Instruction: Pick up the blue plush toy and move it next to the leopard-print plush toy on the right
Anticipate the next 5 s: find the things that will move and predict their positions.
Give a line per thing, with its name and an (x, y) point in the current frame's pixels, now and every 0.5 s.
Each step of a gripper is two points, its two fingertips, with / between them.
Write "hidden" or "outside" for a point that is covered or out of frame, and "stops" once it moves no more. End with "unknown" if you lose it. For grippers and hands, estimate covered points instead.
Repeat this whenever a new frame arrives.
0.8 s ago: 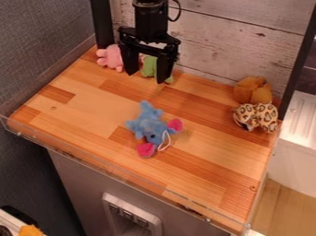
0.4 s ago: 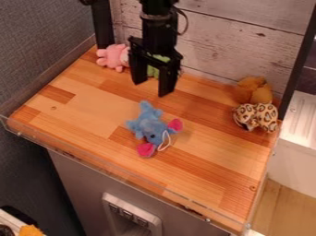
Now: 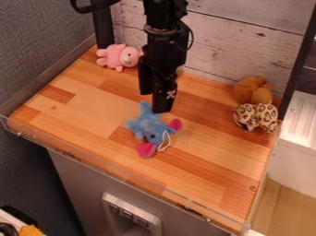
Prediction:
blue plush mouse with pink ears: (152, 129) (152, 129) (152, 129) (153, 126) (155, 123) (157, 122) (152, 127) (146, 134) (142, 139) (139, 111) (149, 88)
black robot gripper: (147, 93)/(161, 112) (149, 107)/(165, 126) (150, 118)/(168, 138) (152, 122)/(167, 142) (155, 122)/(167, 142) (157, 120)/(169, 141) (153, 126)/(163, 142) (148, 133)/(155, 144) (143, 137)/(150, 148) (136, 109)/(153, 116) (143, 86)/(166, 91)

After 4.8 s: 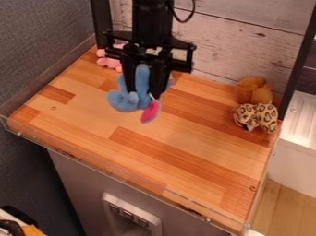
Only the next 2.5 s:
blue plush mouse with pink ears: (138, 94) (166, 79) (195, 64) (221, 55) (223, 79) (221, 107)
black robot gripper: (132, 92)/(155, 97) (161, 77)/(183, 82) (189, 62)/(211, 67) (215, 53)/(237, 58) (217, 78)/(238, 84) (217, 106)/(236, 113)

